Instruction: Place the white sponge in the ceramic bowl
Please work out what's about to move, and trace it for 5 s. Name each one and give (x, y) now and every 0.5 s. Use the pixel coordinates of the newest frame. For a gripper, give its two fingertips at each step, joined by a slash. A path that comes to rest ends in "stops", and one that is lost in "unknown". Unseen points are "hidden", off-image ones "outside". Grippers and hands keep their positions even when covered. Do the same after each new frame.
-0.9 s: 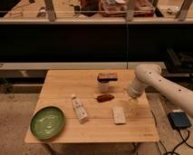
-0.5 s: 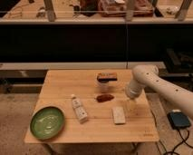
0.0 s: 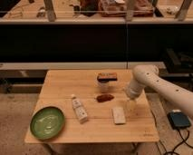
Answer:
white sponge: (119, 115) (119, 115) (119, 116) (119, 116) (119, 116) (117, 115) (113, 112) (113, 113) (108, 107) (93, 104) (77, 110)
robot's right gripper: (127, 110)/(120, 93) (127, 110)/(120, 93) (125, 114)/(118, 97) (123, 116)/(115, 99) (121, 118)/(113, 101) (118, 117)/(111, 104) (116, 116)/(110, 104) (113, 110)/(109, 104) (106, 100)/(104, 98) (90, 97)/(89, 96) (71, 101)/(69, 100)

